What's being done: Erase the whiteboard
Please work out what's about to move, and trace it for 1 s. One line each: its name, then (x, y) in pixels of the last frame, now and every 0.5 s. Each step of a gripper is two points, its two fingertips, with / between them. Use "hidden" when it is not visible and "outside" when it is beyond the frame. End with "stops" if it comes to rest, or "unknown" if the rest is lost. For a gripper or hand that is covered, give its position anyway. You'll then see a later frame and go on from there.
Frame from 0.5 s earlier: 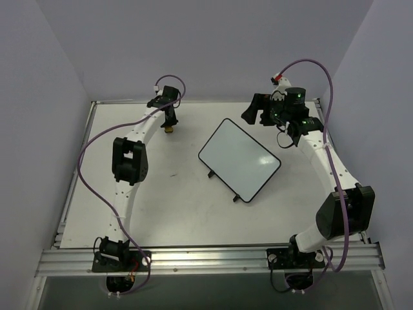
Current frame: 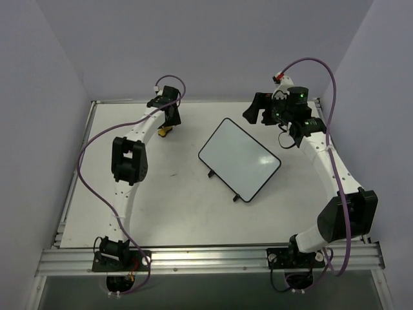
robot's left gripper: (162, 128)/(174, 125) (164, 114)/(180, 112) (155, 141)/(177, 141)
robot's right gripper: (244, 114)/(262, 114) (248, 111)/(270, 111) (262, 112)/(286, 114)

